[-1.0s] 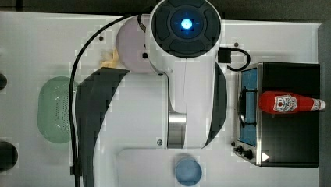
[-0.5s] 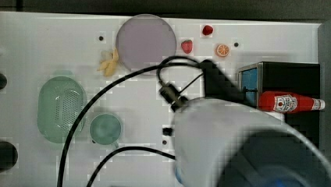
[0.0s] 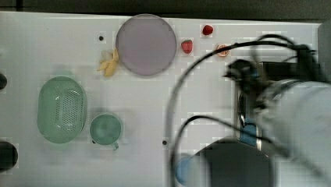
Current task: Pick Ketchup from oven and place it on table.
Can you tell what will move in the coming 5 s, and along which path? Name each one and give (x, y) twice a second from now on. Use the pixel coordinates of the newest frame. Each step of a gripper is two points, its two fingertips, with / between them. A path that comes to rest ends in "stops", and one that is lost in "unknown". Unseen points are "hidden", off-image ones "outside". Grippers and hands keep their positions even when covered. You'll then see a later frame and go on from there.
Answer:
red ketchup bottle: hidden (290, 103) (290, 103) hidden hidden (299, 98) (303, 92) (276, 85) hidden hidden (190, 95)
gripper: (256, 113)/(237, 77) (312, 129)/(308, 96) (317, 121)/(316, 91) (282, 111)/(280, 85) (281, 110)/(280, 86) (290, 110)/(290, 92) (297, 101)/(294, 80) (245, 91)/(233, 67) (177, 92)/(161, 76) (176, 114)/(164, 102) (181, 108)/(170, 96)

